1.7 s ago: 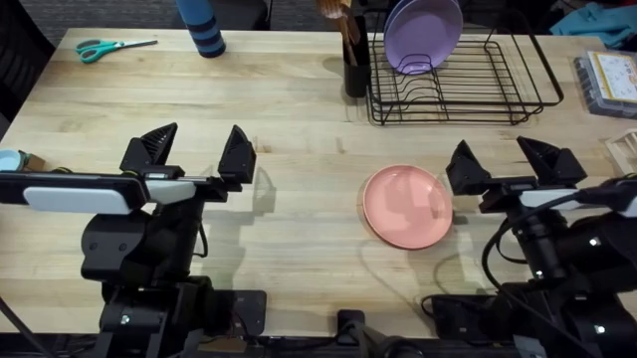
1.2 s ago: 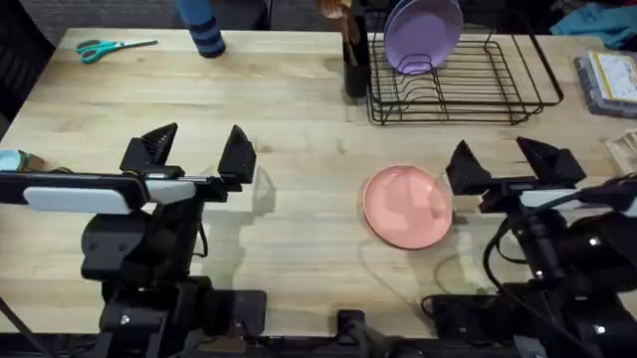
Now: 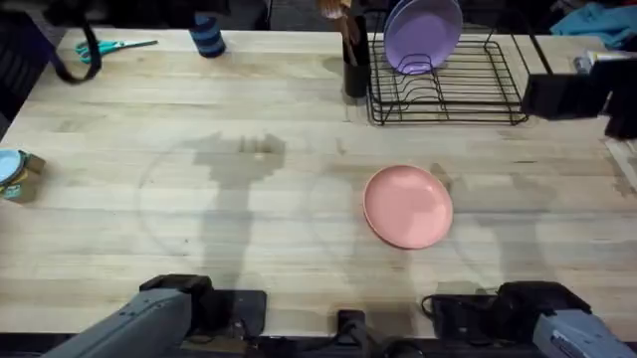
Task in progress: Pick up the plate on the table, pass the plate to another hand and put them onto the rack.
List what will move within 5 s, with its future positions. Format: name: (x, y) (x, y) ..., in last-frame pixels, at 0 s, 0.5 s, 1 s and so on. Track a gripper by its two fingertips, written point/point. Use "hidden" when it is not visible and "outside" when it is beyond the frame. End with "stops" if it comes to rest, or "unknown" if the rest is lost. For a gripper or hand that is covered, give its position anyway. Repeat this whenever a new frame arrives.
pink plate: (407, 207) (407, 207) (407, 207) (407, 207) (407, 207) (407, 207) (406, 206) (404, 206) (402, 205) (401, 206) (405, 188)
robot's left gripper: (138, 2)/(211, 1) (143, 0)/(215, 0) (198, 8)/(264, 14) (308, 51)/(364, 75) (328, 102)/(376, 127) (350, 133)/(402, 146) (350, 159)/(396, 176) (348, 174)/(389, 192) (354, 180)/(383, 192) (367, 184)/(371, 186) (372, 176)/(373, 176)

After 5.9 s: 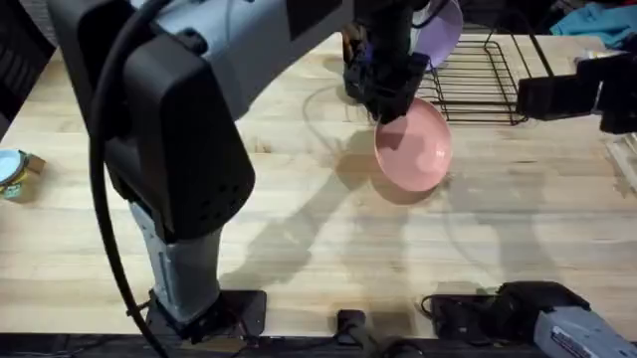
pink plate: (413, 144) (424, 132) (436, 121) (440, 118) (439, 118) (437, 119) (436, 119) (434, 118) (434, 123) (435, 132) (434, 137)
robot's left gripper: (388, 113)/(388, 113) (391, 113)/(391, 113) (409, 82)/(410, 82) (411, 81)/(411, 81) (412, 80)/(412, 80) (412, 80)/(412, 80) (410, 82)/(410, 82) (409, 81)/(409, 81) (396, 79)/(424, 84) (381, 73)/(436, 83) outside/(407, 1)
robot's right gripper: (526, 85)/(604, 76) (524, 94)/(600, 86) (520, 114)/(588, 127) (490, 101)/(537, 129) (470, 112)/(512, 138) (458, 119)/(496, 145) (459, 132)/(478, 147) (467, 138)/(467, 138) (481, 126)/(481, 126) (490, 122)/(490, 122) (489, 123)/(489, 123)

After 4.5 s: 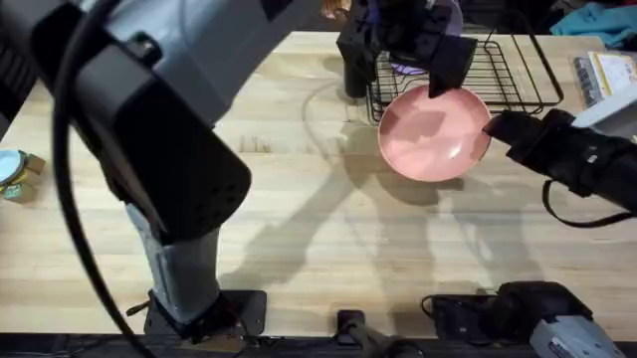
pink plate: (435, 132) (434, 137) (434, 138) (455, 89) (476, 39) (489, 7) (466, 10) (453, 9) (443, 13) (434, 19) (427, 31)
robot's left gripper: (381, 73)/(436, 83) outside/(407, 1) outside stops
robot's right gripper: (490, 122)/(490, 122) (489, 123)/(489, 123) (484, 126)/(484, 126) (504, 66)/(505, 66) outside outside outside outside outside outside outside

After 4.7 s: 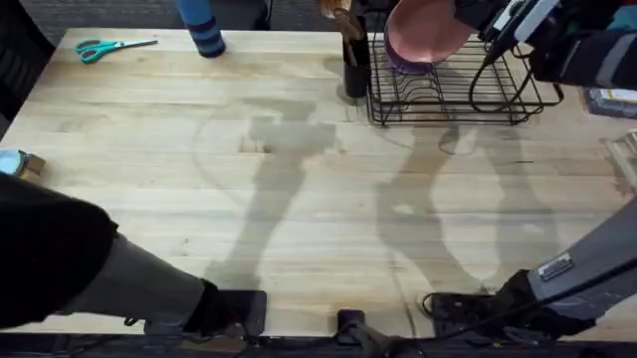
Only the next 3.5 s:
pink plate: (431, 23) (425, 37) stops
robot's right gripper: outside outside (443, 9)/(445, 5) (442, 11)/(446, 3) (447, 2)/outside (461, 17)/outside (463, 31)/outside (468, 22)/outside

